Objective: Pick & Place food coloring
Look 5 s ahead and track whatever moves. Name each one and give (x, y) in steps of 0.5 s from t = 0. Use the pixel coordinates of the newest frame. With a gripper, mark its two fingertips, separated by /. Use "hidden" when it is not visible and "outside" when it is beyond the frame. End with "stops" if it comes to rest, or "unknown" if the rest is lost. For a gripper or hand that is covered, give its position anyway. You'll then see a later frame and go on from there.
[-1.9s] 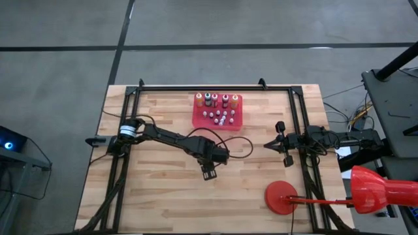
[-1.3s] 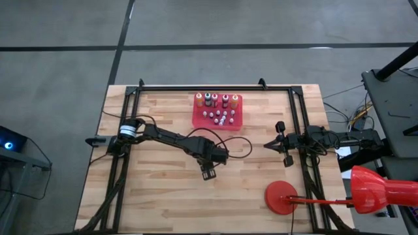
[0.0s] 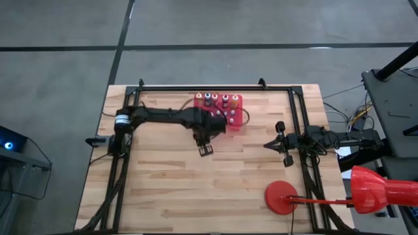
robot's left gripper: (205, 140)/(205, 141) (201, 118)/(201, 119) (201, 106)/(202, 106) (202, 110)/(203, 110) (203, 113)/(204, 113) (204, 115)/(205, 115) (206, 118)/(207, 119) stops

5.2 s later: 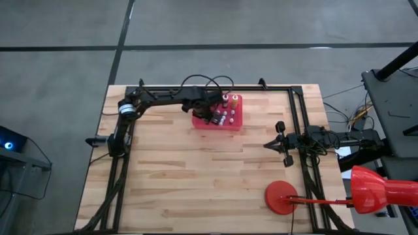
robot's left gripper: (206, 117)/(209, 118) (209, 114)/(209, 114) (223, 118)/(223, 118) (223, 123)/(223, 123) (213, 117)/(213, 117) (206, 115)/(206, 115) (207, 113)/(207, 113) (199, 115)/(199, 115) (182, 126)/(182, 126) (171, 133)/(171, 133) (163, 132)/(163, 132)

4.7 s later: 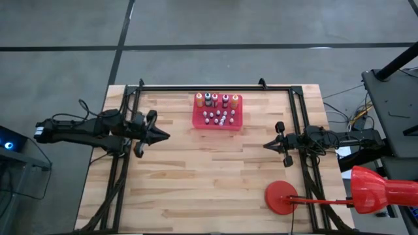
robot's left gripper: (167, 133)/(167, 133) (161, 131)/(161, 131) (158, 132)/(158, 132) (157, 135)/(157, 135) (157, 137)/(157, 137) (160, 139)/(160, 139) (163, 141)/(163, 141) stops

